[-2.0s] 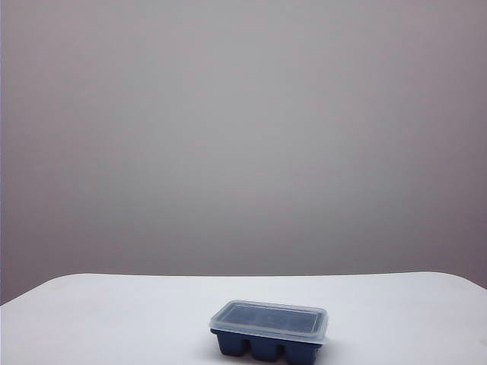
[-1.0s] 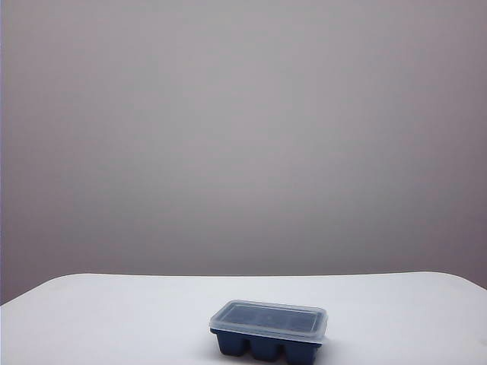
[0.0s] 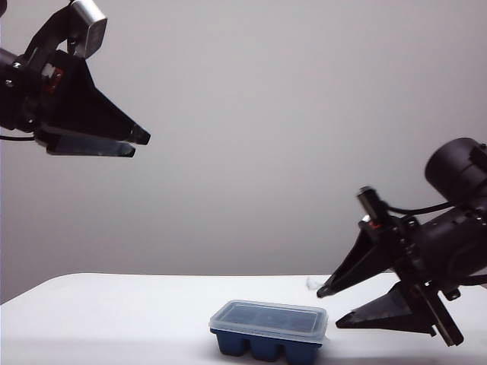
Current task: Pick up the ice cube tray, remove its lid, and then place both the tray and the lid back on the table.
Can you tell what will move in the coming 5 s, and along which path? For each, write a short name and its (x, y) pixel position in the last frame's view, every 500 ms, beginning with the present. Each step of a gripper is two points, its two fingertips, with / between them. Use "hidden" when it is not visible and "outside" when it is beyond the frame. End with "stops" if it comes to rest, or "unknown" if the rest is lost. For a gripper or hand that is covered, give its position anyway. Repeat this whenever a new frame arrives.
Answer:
dark blue ice cube tray: (268, 335) (263, 335) (263, 334) (256, 329) (242, 325) (233, 307) (259, 320) (261, 321) (261, 321) (254, 319) (237, 255)
clear plastic lid: (269, 320) (265, 319) (265, 318) (257, 316) (242, 313) (228, 298) (259, 306) (261, 306) (261, 306) (254, 305) (237, 243)
robot's left gripper: (136, 153)/(149, 141) (137, 149)/(151, 138) (137, 149)/(151, 138) (137, 148)/(151, 137) (137, 148)/(151, 137) (138, 146)/(152, 135) (138, 146)/(152, 135) (137, 147)/(152, 134) (138, 147)/(153, 133) stops
robot's right gripper: (322, 294)/(338, 320) (306, 290)/(323, 314) (310, 300)/(320, 315) (304, 298)/(308, 304) (291, 295)/(292, 296) (264, 219)/(264, 219) (289, 259)/(304, 273) (285, 273)/(307, 294) (288, 286)/(308, 305) (286, 292)/(291, 297) (271, 258)/(272, 260)

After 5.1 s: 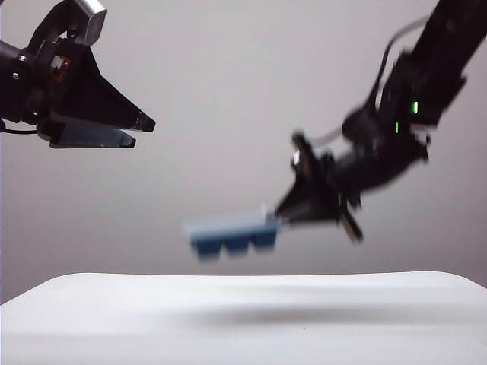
dark blue ice cube tray: (233, 238) (223, 97) (202, 68) (182, 51) (178, 60) (172, 57) (162, 49) (163, 48) (163, 47) stops
clear plastic lid: (232, 226) (224, 85) (205, 53) (184, 35) (181, 43) (175, 40) (165, 31) stops
robot's left gripper: (137, 144)/(155, 128) (130, 89)/(153, 89) (154, 59)/(174, 59) (155, 60)/(176, 57) (155, 53)/(176, 47) (157, 54)/(177, 47) (158, 67)/(176, 57) (159, 57)/(177, 48) (162, 54)/(174, 47) (162, 55)/(174, 48) (161, 32)/(175, 25)
robot's right gripper: (267, 218)/(269, 221) (262, 84)/(263, 87) (231, 56)/(232, 60) (222, 48)/(223, 52) (223, 57)/(224, 61) (212, 53)/(213, 57) (206, 49)/(206, 53) (205, 49)/(206, 53) (205, 49)/(206, 53) (204, 34)/(209, 62) (251, 52)/(258, 86)

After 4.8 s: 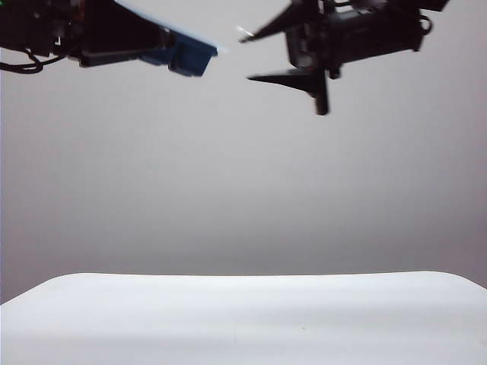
dark blue ice cube tray: (161, 43) (159, 49) (157, 56) (155, 58) (153, 70) (158, 107) (162, 167) (132, 256) (120, 314) (93, 328) (88, 332)
clear plastic lid: (165, 26) (163, 33) (161, 40) (159, 40) (155, 40) (251, 108) (323, 215) (324, 324) (319, 338) stops
robot's left gripper: (162, 46)/(174, 38) (157, 47)/(172, 42) (156, 60)/(171, 56) (156, 63)/(171, 58) (155, 73)/(170, 67) (156, 77)/(170, 71) (176, 168)/(182, 171) (139, 259)/(143, 256) (138, 291)/(149, 289) (121, 248)/(145, 249) outside/(13, 192)
robot's right gripper: (245, 40)/(250, 73) (235, 45)/(241, 77) (222, 41)/(226, 67) (210, 46)/(211, 53) (208, 41)/(209, 44) (284, 37)/(284, 39) (361, 172)/(361, 173) (369, 284)/(370, 286) (365, 279)/(382, 307) (360, 221)/(378, 251) (376, 153)/(380, 158)

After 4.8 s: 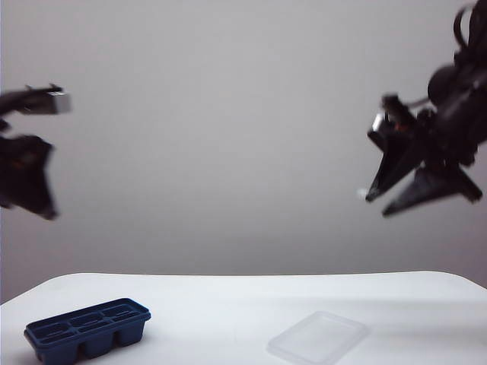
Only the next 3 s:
robot's left gripper: (38, 210)/(76, 220) outside outside outside outside outside outside
robot's right gripper: (370, 206)/(386, 221) (393, 76)/(394, 78) outside outside outside outside outside

